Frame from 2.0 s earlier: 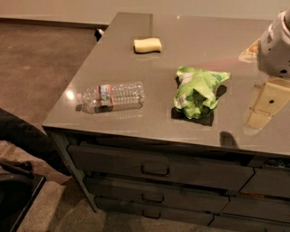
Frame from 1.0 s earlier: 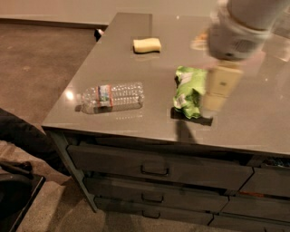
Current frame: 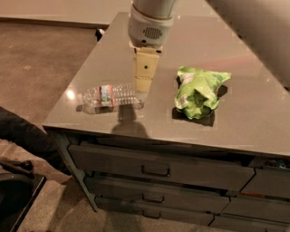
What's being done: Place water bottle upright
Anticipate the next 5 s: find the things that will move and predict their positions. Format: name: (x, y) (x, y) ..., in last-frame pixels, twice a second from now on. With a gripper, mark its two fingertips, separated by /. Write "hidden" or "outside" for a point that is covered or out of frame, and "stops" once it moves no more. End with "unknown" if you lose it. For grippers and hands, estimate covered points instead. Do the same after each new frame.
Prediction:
clear plastic water bottle: (112, 96) (112, 96) (112, 96) (112, 96) (112, 96) (113, 91) (113, 85) (112, 70) (111, 59) (117, 53) (124, 50)
robot gripper: (140, 100)/(132, 45) (122, 106)/(118, 58) (103, 111)/(104, 72) (100, 114)/(105, 79) (100, 114)/(104, 84) (103, 104)/(106, 82) (106, 95)/(108, 81) (103, 77)/(105, 65) (99, 64)/(103, 55) (104, 56)/(110, 48) (110, 49)/(117, 41)

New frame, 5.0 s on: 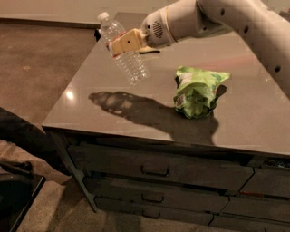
clear plastic water bottle: (124, 50) (123, 47) (121, 44) (123, 42) (124, 40) (124, 40) (123, 43) (122, 46) (122, 48) (123, 50) (123, 52)
robot gripper: (110, 49)/(117, 41) (110, 46)/(117, 39) (109, 43)/(117, 36) (111, 39)/(121, 34) (112, 36)/(126, 32) (113, 35)/(128, 33) (112, 38)/(128, 36) (112, 40)/(128, 39) (112, 42)/(129, 41) (112, 44)/(130, 43) (113, 46)/(131, 44)

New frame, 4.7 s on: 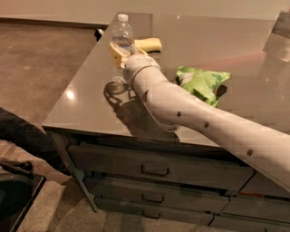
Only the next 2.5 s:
clear plastic water bottle: (123, 51) (124, 52) (125, 53) (126, 54) (127, 55) (128, 55)
robot gripper: (112, 45)/(130, 43) (114, 46)/(132, 45) (115, 47)/(133, 46) (116, 48)/(134, 47) (116, 49)/(137, 47) (116, 49)/(140, 47)

